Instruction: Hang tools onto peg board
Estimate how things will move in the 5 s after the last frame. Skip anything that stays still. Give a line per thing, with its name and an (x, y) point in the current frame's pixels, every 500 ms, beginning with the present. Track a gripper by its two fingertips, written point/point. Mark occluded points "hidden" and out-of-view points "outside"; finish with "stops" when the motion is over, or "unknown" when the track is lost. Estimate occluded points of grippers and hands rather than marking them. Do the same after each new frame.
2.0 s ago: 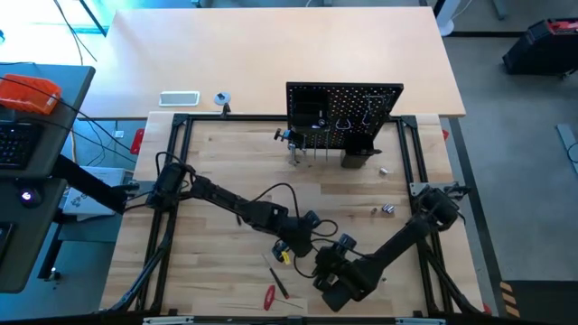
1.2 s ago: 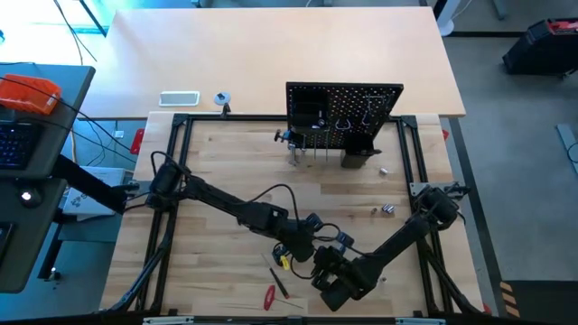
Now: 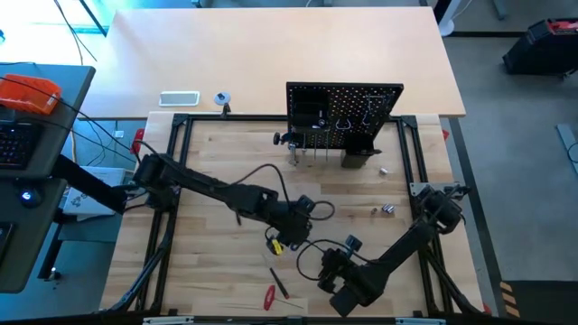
blue T-handle hex key: hidden (312, 237) (314, 226) (313, 217) (310, 209) (307, 202) (297, 198) (291, 194) (291, 188) stops
robot's left gripper: (311, 227)/(303, 238) (297, 194)/(291, 207) (252, 143)/(251, 160) (255, 159)/(255, 173) (270, 182)/(268, 196) (271, 177)/(270, 191) (280, 177)/(279, 190) (292, 180)/(289, 193) (277, 169)/(276, 182) (282, 175)/(281, 188) (282, 177)/(280, 190)
robot's right gripper: (324, 252)/(324, 252) (329, 246)/(329, 246) (330, 229)/(330, 229) (326, 214)/(326, 214) (323, 208)/(323, 208) (322, 204)/(322, 204) (313, 201)/(313, 201) (311, 198)/(311, 198) (311, 191)/(311, 191) stops

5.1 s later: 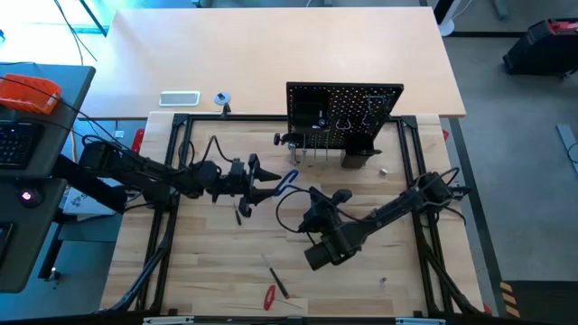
blue T-handle hex key: (291, 185) (291, 183) (290, 186) (290, 187) (301, 182) (312, 176) (317, 177) (313, 183) (315, 179) (317, 173) (315, 172)
robot's left gripper: (282, 179)/(280, 191) (287, 178)/(287, 190) (286, 188)/(286, 189) (283, 184)/(283, 185) (285, 182)/(285, 183) (305, 171)/(305, 172) (312, 173)/(312, 174) (307, 181)/(307, 182) (310, 180)/(309, 181) (312, 171)/(312, 172) (310, 169)/(310, 170)
robot's right gripper: (311, 187)/(311, 187) (311, 186)/(311, 186) (311, 186)/(311, 186) (312, 196)/(318, 189) (314, 212)/(322, 200) (326, 231)/(333, 217) (352, 242)/(358, 234) (346, 210)/(354, 201) (354, 192)/(361, 177) (332, 185)/(335, 169) (315, 189)/(318, 174)

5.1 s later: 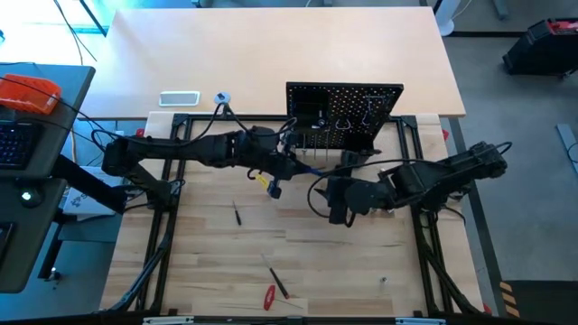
blue T-handle hex key: (314, 172) (315, 173) (315, 174) (313, 175) (314, 174) (319, 170) (337, 156) (343, 138) (349, 119) (347, 115) (347, 112)
robot's left gripper: (310, 169)/(310, 170) (310, 172)/(310, 172) (312, 174)/(311, 175) (310, 174)/(309, 175) (310, 173)/(310, 174) (312, 170)/(310, 175) (296, 157)/(292, 174) (277, 160)/(273, 177) (273, 166)/(268, 183) stops
robot's right gripper: (315, 188)/(318, 174) (316, 181)/(318, 174) (314, 181)/(316, 172) (313, 178)/(315, 169) (314, 176)/(315, 173) (315, 168)/(316, 167) (339, 144)/(339, 143) (353, 134)/(354, 133) (355, 125)/(355, 124) (353, 119)/(354, 118) (350, 116)/(350, 116)

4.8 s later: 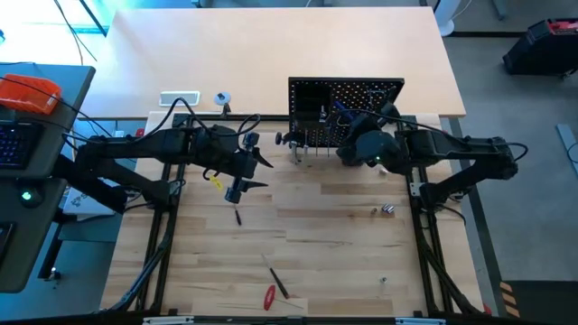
robot's left gripper: (273, 168)/(268, 184) (273, 170)/(267, 186) (273, 170)/(267, 186) (273, 170)/(268, 186) (273, 169)/(268, 186) (273, 169)/(268, 186) (271, 169)/(265, 185) (239, 188)/(232, 204) (246, 250)/(236, 263) (254, 288)/(244, 301) (272, 298)/(263, 310)
robot's right gripper: (349, 117)/(349, 117) (350, 117)/(351, 116) (352, 118)/(353, 117) (350, 120)/(351, 119) (352, 121)/(356, 118) (352, 120)/(357, 116) (347, 132)/(352, 128) (343, 183)/(346, 176) (334, 238)/(334, 231) (314, 273)/(314, 267) (308, 278)/(309, 271)

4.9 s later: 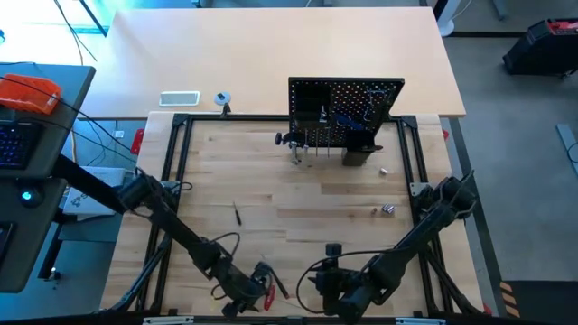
red T-handle hex key: (274, 299) (274, 299) hidden (288, 262) (288, 257) (286, 251) (287, 250) (288, 249) (290, 241) (291, 230) (293, 214)
black-handled screwdriver: (277, 280) (280, 275) (288, 261) (295, 233) (291, 213) (284, 203) stops
robot's left gripper: (269, 298)/(259, 311) (276, 295)/(267, 307) (284, 270)/(276, 282) (293, 255)/(286, 266) (291, 252)/(284, 264) (282, 247)/(275, 259) (282, 247)/(276, 258) (281, 241)/(275, 253) (277, 226)/(271, 239) (275, 213)/(272, 228) (278, 199)/(278, 213)
robot's right gripper: (309, 277)/(309, 271) (309, 278)/(310, 272) (309, 277)/(310, 270) (314, 273)/(314, 267) (300, 262)/(301, 256) (294, 257)/(295, 251) (295, 253)/(296, 253) (296, 251)/(297, 250) (301, 243)/(301, 243) (302, 232)/(302, 232) (303, 216)/(303, 216)

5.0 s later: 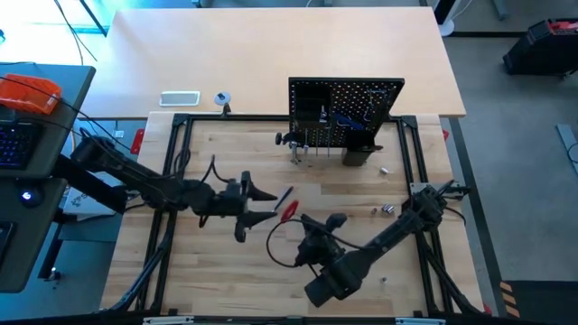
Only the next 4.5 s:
red T-handle hex key: (293, 214) (290, 208) (288, 208) (288, 207) (288, 204) (286, 202) (282, 199) (276, 199) (273, 199) (271, 198)
robot's left gripper: (278, 199)/(278, 213) (282, 192)/(283, 205) (282, 189)/(282, 203) (281, 192)/(281, 205) (279, 193)/(279, 207) (278, 193)/(279, 206) (277, 190)/(279, 204) stops
robot's right gripper: (303, 216)/(303, 216) (300, 207)/(300, 207) (297, 203)/(297, 203) (297, 200)/(297, 200) (296, 197)/(296, 197) (295, 196)/(295, 196) (291, 193)/(291, 193) (287, 194)/(287, 194) (289, 200)/(289, 199) (302, 224)/(307, 215)

